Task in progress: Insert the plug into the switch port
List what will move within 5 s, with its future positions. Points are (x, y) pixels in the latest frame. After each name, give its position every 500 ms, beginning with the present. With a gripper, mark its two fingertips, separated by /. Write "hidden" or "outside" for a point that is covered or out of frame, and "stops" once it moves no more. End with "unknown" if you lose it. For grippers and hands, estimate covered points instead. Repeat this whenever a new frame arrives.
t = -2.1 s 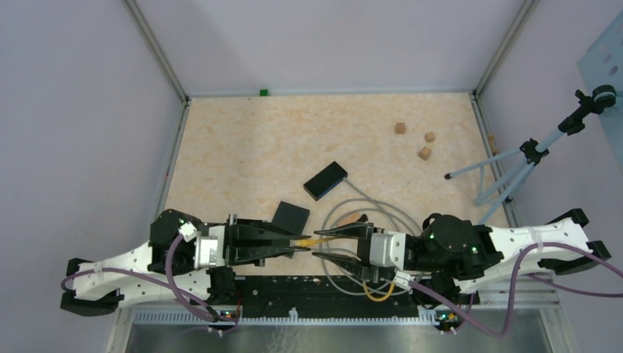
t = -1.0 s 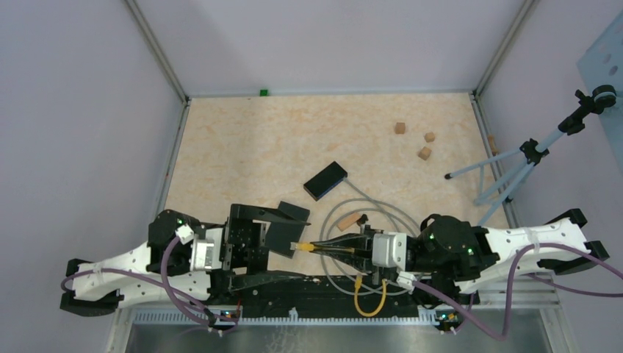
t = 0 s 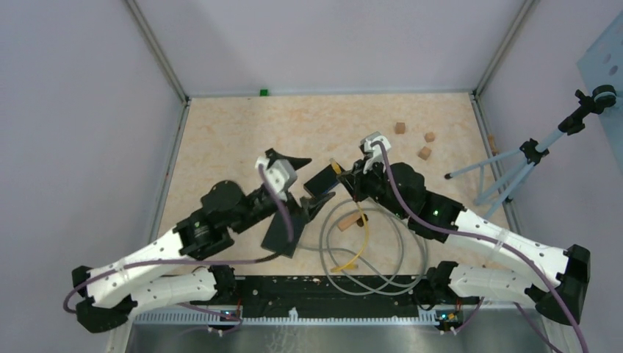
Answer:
yellow network cable: (364, 224) (362, 220) (358, 242) (358, 242) (337, 232) (337, 229) stops
robot's left gripper: (312, 161)/(333, 191) (272, 142)/(292, 148) (282, 157)/(298, 160) (295, 166)/(310, 168) (303, 167)/(317, 171) (305, 170)/(319, 174) (308, 174)/(321, 177) (309, 175)/(321, 177) stops
robot's right gripper: (339, 175)/(341, 174) (338, 167)/(339, 167) (333, 202)/(333, 202) (344, 207)/(345, 207) (342, 193)/(342, 192) (341, 194)/(341, 194) (341, 191)/(342, 190) (345, 197)/(346, 196) (342, 193)/(343, 192) stops

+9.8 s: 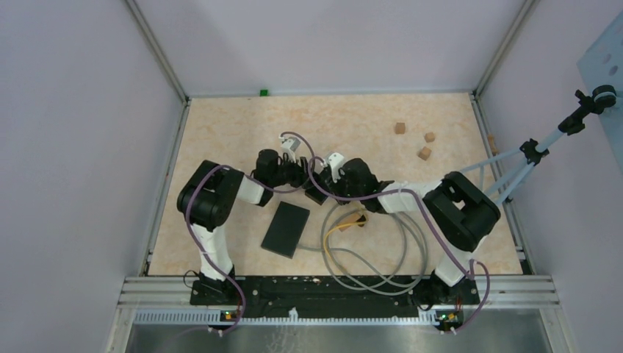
robot's left gripper: (312, 175)/(322, 177) (294, 172)/(311, 174) (304, 175)/(322, 179) (309, 175)/(323, 178) (312, 177)/(325, 180) (315, 180)/(325, 183) (320, 177)/(326, 179) (319, 173)/(325, 175) (311, 169)/(323, 172) (284, 161)/(304, 160) (254, 176)/(276, 176)
robot's right gripper: (331, 194)/(336, 189) (336, 195)/(342, 190) (338, 196)/(342, 192) (338, 195)/(340, 194) (337, 195)/(340, 192) (337, 194)/(339, 192) (338, 191)/(340, 190) (336, 190)/(338, 188) (333, 189)/(337, 185) (337, 188)/(343, 181) (321, 231)/(320, 219)

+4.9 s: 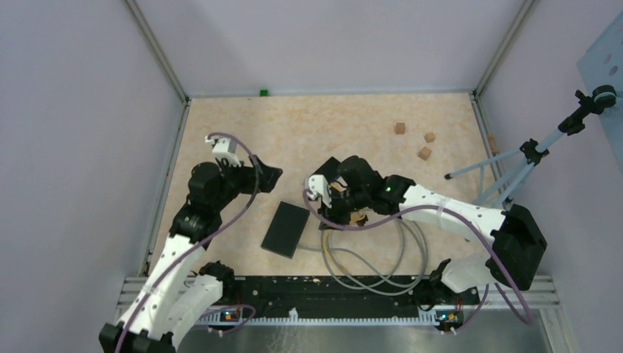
yellow network cable: (338, 224) (337, 224) (334, 224) (332, 221) (334, 212) (343, 205) (346, 205) (346, 206) (344, 206) (341, 206) (335, 215)
robot's left gripper: (257, 169)/(280, 169) (225, 194)/(249, 193) (221, 195)/(247, 194) (225, 189)/(251, 192) (271, 189)/(286, 207) (289, 211)/(296, 225) (309, 221)/(317, 234) (312, 211)/(320, 222) (320, 221)/(320, 222) (309, 213)/(309, 213) (298, 211)/(298, 211)
robot's right gripper: (320, 226)/(320, 215) (327, 241)/(320, 229) (329, 238)/(325, 234) (323, 224)/(323, 223) (333, 211)/(333, 210) (348, 200)/(349, 199) (353, 198)/(354, 197) (352, 201)/(353, 199) (351, 202)/(352, 201) (340, 222)/(347, 204) (327, 235)/(327, 216)

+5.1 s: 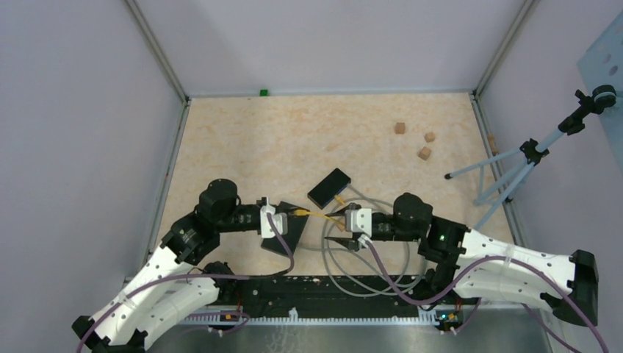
yellow network cable: (334, 217) (337, 222) (340, 222) (340, 222) (350, 220) (356, 220) (353, 220) (352, 218) (348, 216) (354, 216) (357, 220)
robot's left gripper: (298, 213)/(298, 213) (303, 226)/(303, 226) (305, 228)/(305, 228) (304, 228)/(304, 228) (302, 207)/(302, 243) (303, 207)/(308, 244) (315, 203)/(316, 242) (322, 209)/(319, 245) (324, 208)/(322, 243) (308, 187)/(320, 216) (271, 179)/(287, 179)
robot's right gripper: (324, 236)/(325, 216) (313, 233)/(314, 212) (307, 231)/(307, 219) (307, 230)/(307, 224) (316, 226)/(316, 224) (334, 222)/(335, 220) (324, 224)/(324, 222) (322, 220)/(323, 218) (314, 216)/(314, 214) (319, 213)/(319, 212) (333, 217)/(334, 215)

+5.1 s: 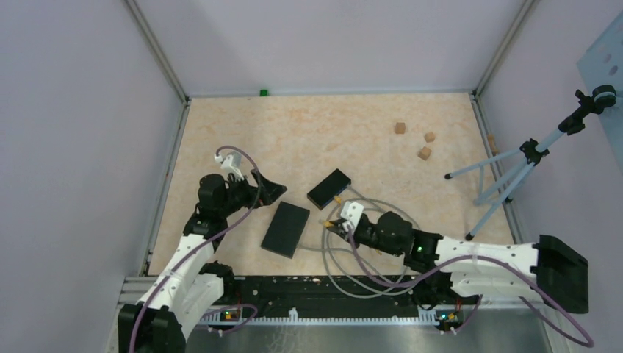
robot's left gripper: (268, 190)/(285, 187) (266, 206)/(284, 202) (270, 214)/(286, 210) (271, 216)/(285, 213) (273, 217)/(284, 215) stops
robot's right gripper: (329, 224)/(329, 222) (316, 233)/(316, 232) (313, 234)/(313, 232) (312, 235)/(313, 234) (309, 233)/(310, 232) (309, 232)/(310, 231) (309, 232)/(309, 231) (309, 233)/(310, 232) (317, 234)/(317, 233) (313, 232)/(314, 230) (312, 231)/(313, 230)

